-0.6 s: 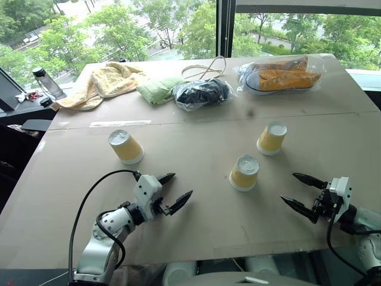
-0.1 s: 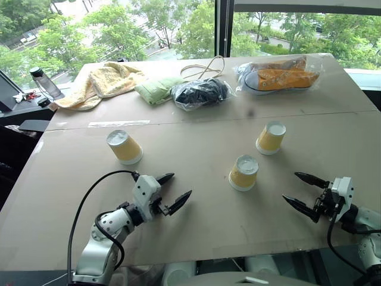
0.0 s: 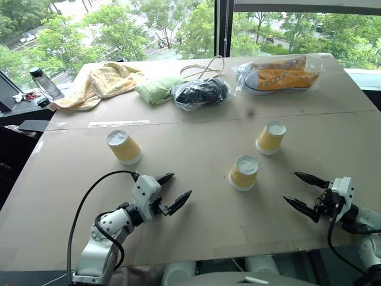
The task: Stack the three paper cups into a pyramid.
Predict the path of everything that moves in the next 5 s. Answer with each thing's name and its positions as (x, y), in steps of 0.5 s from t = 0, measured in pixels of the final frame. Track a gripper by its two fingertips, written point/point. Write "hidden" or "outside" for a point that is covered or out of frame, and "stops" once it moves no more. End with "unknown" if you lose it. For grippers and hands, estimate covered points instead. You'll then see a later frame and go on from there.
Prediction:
yellow paper cup: (244, 173) (244, 174) (244, 174) (244, 174) (226, 160) (211, 149) stops
yellow paper cup: (271, 138) (271, 138) (271, 138) (271, 138) (271, 138) (271, 138) (271, 138) (271, 138) (270, 136) (249, 144) (236, 151)
left gripper: (174, 173)/(192, 190) (176, 168)/(190, 190) (178, 163)/(187, 190) (179, 158)/(186, 190) (172, 155)/(181, 185) (169, 151)/(179, 179) (179, 143)/(189, 171) (184, 139)/(195, 166) (185, 134)/(196, 161) (178, 138)/(189, 166) (174, 142)/(185, 169)
right gripper: (294, 173)/(282, 195) (275, 166)/(265, 188) (256, 160)/(247, 181) (240, 156)/(234, 174) (221, 142)/(212, 162) (215, 128)/(202, 150) (263, 118)/(242, 136) (282, 119)/(257, 131) (280, 119)/(260, 126) (255, 124)/(240, 134) (239, 129)/(224, 146)

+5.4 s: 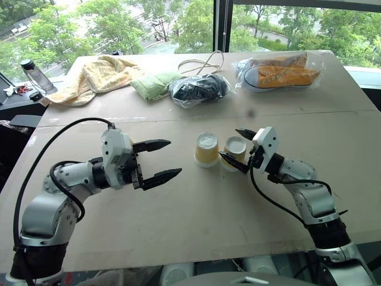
yellow paper cup: (123, 144) (123, 144) (123, 144) (123, 143) (123, 141) (149, 125) (204, 118) (226, 131) stops
left gripper: (171, 142)/(182, 169) (138, 132)/(166, 144) (90, 143)/(124, 139) (97, 136)/(126, 132) (104, 127)/(128, 124) (139, 106)/(159, 112) (210, 94)/(221, 112) (239, 109)/(245, 128) (242, 110)/(248, 129) (232, 96)/(241, 123) (199, 122)/(211, 147)
right gripper: (235, 130)/(218, 152) (249, 125)/(234, 151) (254, 135)/(246, 170) (256, 135)/(248, 169) (258, 136)/(249, 169) (266, 136)/(255, 168) (279, 139)/(265, 168) (281, 141)/(267, 170) (282, 141)/(267, 170) (282, 143)/(268, 172) (288, 151)/(274, 175)

